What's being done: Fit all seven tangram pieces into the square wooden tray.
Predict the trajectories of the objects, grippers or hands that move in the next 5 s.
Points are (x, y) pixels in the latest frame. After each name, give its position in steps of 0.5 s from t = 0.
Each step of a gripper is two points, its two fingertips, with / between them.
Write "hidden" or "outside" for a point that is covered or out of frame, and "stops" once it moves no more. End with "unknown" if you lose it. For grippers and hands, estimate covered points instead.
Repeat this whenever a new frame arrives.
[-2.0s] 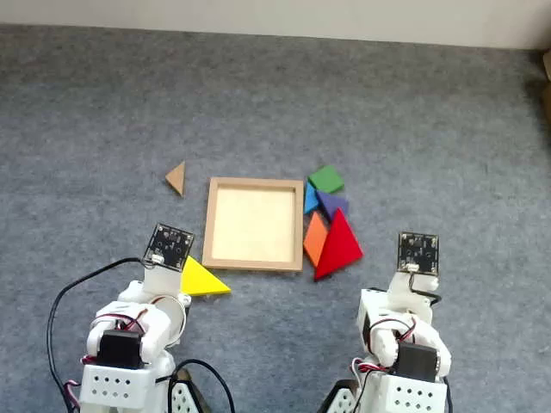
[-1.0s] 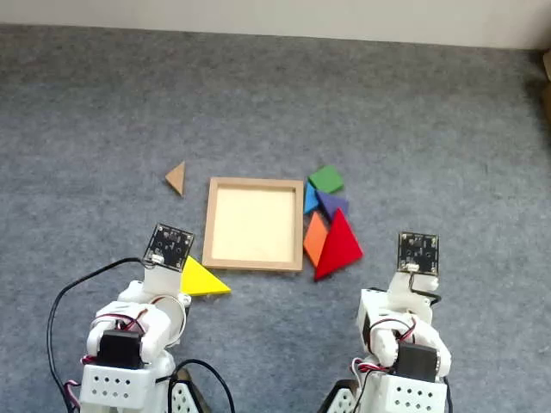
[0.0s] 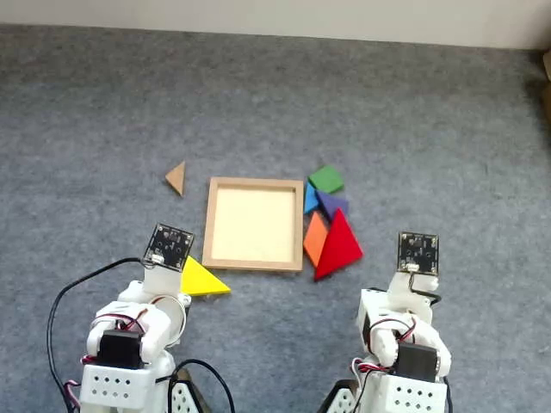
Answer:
right gripper: (393, 298)/(401, 299) (401, 288)/(410, 289) (403, 278)/(414, 280) (376, 264)/(395, 268) (349, 251)/(376, 256) (328, 240)/(361, 247) (327, 240)/(360, 249) (326, 239)/(359, 251) (326, 242)/(358, 251) (330, 242)/(357, 251) (333, 241)/(358, 249)

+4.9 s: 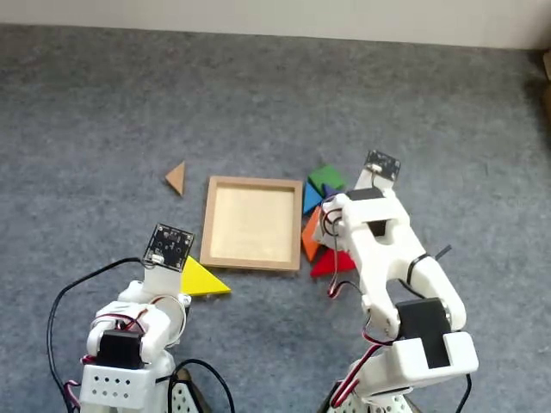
large red triangle: (340, 252) (328, 266) (328, 266) (328, 266) (328, 266) (328, 267) (341, 269) (353, 271) (356, 271) (356, 268) (357, 262)
right gripper: (333, 243)/(356, 250) (334, 234)/(362, 244) (333, 230)/(365, 238) (337, 256)/(368, 238) (323, 292)/(353, 259) (323, 292)/(347, 262) (334, 283)/(357, 259) (342, 280)/(365, 258) (349, 290)/(368, 258) (356, 301)/(369, 256) (358, 294)/(369, 253)

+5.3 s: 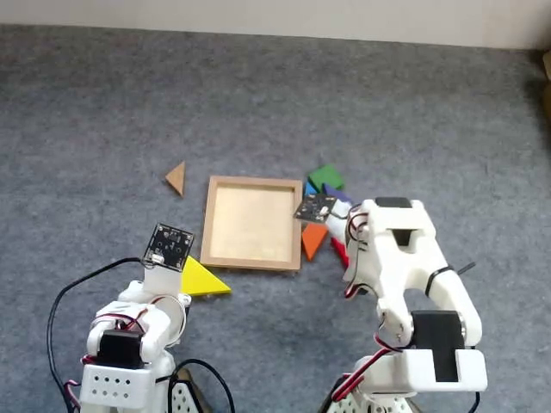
large red triangle: (358, 258) hidden hidden hidden hidden (289, 218) (286, 220) (285, 221) (281, 222) stops
right gripper: (357, 281)/(369, 250) (337, 278)/(353, 253) (318, 275)/(338, 255) (299, 262)/(323, 248) (283, 234)/(309, 228) (271, 217)/(303, 216) (267, 213)/(308, 211) (280, 208)/(312, 200) (286, 224)/(306, 214) (291, 238)/(302, 230) (300, 239)/(309, 233)

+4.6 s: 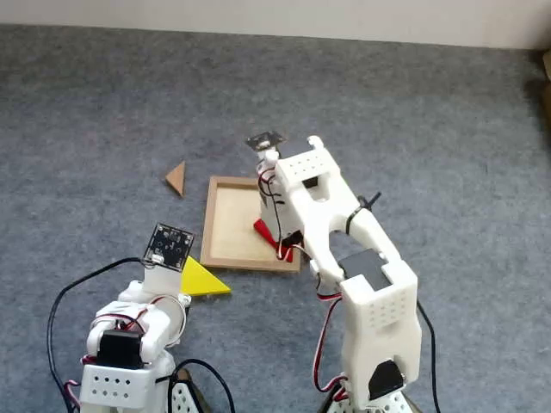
left gripper: (160, 287)/(169, 291) (160, 287)/(169, 291) (160, 287)/(169, 291) (160, 287)/(169, 291) (160, 287)/(169, 291) (160, 286)/(168, 290) (157, 277)/(165, 283) (155, 268)/(162, 276) (160, 271)/(188, 308) (173, 268)/(191, 304) (179, 263)/(195, 301)
right gripper: (293, 241)/(302, 234) (301, 239)/(311, 233) (310, 237)/(319, 231) (332, 256)/(342, 252) (355, 275)/(364, 272) (374, 290)/(383, 288) (380, 290)/(389, 290) (386, 291)/(395, 291) stops

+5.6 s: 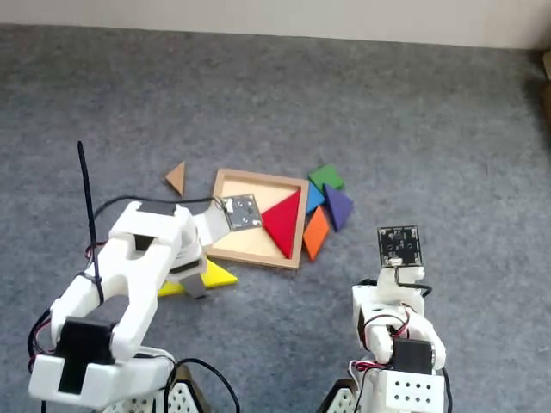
large yellow triangle: (195, 276) (189, 272) (184, 270) (182, 270) (184, 275) (184, 277) (183, 278) (183, 279) (182, 279) (185, 278) (193, 288)
left gripper: (185, 256)/(201, 297) (184, 245)/(205, 279) (178, 245)/(200, 280) (176, 247)/(197, 287) (174, 252)/(193, 292) (173, 255)/(193, 295) (173, 256)/(195, 297) (172, 257)/(198, 299) (173, 256)/(196, 296) (174, 257)/(191, 284) (183, 271)/(193, 289)

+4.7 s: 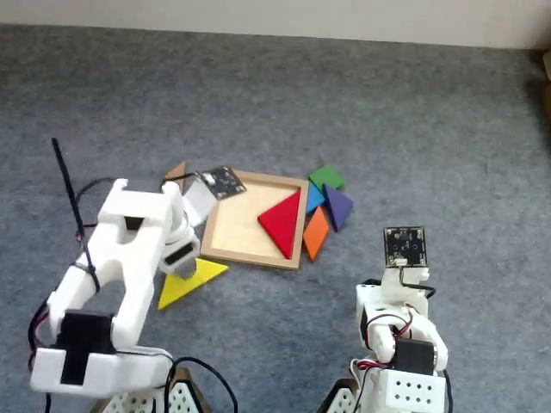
large yellow triangle: (186, 277) (198, 296) (209, 291) hidden (209, 292) (212, 283) (224, 264) (236, 245) (243, 231) (242, 224) (241, 220)
left gripper: (175, 257)/(189, 277) (188, 281)/(196, 297) (200, 288)/(205, 299) (201, 296)/(205, 305) (201, 290)/(205, 299) (206, 281)/(211, 290) (222, 260)/(226, 269) (238, 240)/(241, 249) (249, 222)/(253, 233) (253, 208)/(261, 223) (256, 200)/(265, 218)

